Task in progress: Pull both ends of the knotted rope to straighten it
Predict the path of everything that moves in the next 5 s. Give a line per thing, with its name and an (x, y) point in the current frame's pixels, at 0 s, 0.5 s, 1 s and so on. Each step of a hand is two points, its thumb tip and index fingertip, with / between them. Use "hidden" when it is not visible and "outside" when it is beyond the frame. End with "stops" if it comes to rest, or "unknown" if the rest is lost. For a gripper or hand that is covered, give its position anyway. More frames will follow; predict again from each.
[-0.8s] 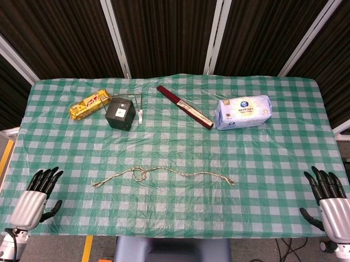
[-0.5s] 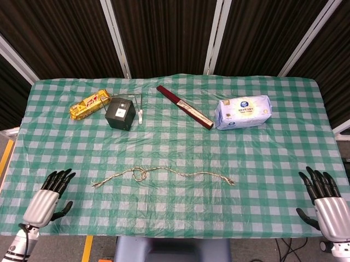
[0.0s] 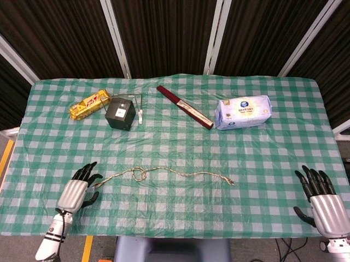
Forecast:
beige twisted rope: (157, 171) (157, 171) (157, 171) (157, 171) (157, 172) (154, 173) (149, 174) stops
left robot hand: (97, 192)/(102, 177) (100, 187)/(103, 179) (102, 184)/(103, 181) (101, 185)/(102, 181) (100, 185)/(100, 182) (93, 184)/(93, 181) (85, 183)/(86, 180) (86, 182)/(87, 179) (87, 182)/(88, 179) (86, 181)/(86, 178) (80, 177)/(80, 174)
right robot hand: (295, 207)/(296, 171) (296, 206)/(297, 170) (296, 206)/(298, 170) (295, 207)/(297, 171) (294, 208)/(295, 172) (284, 204)/(284, 169) (258, 190)/(250, 162) (236, 183)/(229, 163) (221, 179)/(217, 166) (221, 178)/(218, 171) (227, 176)/(225, 171)

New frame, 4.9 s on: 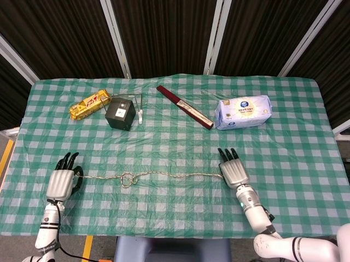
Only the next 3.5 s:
beige twisted rope: (148, 174) (160, 171) (170, 170) (173, 171) (174, 173) stops
left robot hand: (81, 177)/(82, 175) (69, 173)/(70, 171) (67, 172)/(68, 169) (71, 172)/(71, 170) (74, 173)/(74, 171) (75, 176)/(76, 170) (68, 180)/(69, 157) (48, 182)/(45, 154)
right robot hand: (223, 177)/(221, 172) (254, 168)/(253, 165) (273, 166)/(273, 163) (275, 169)/(275, 166) (275, 172)/(275, 169) (276, 174)/(275, 167) (284, 175)/(283, 150) (296, 179)/(300, 147)

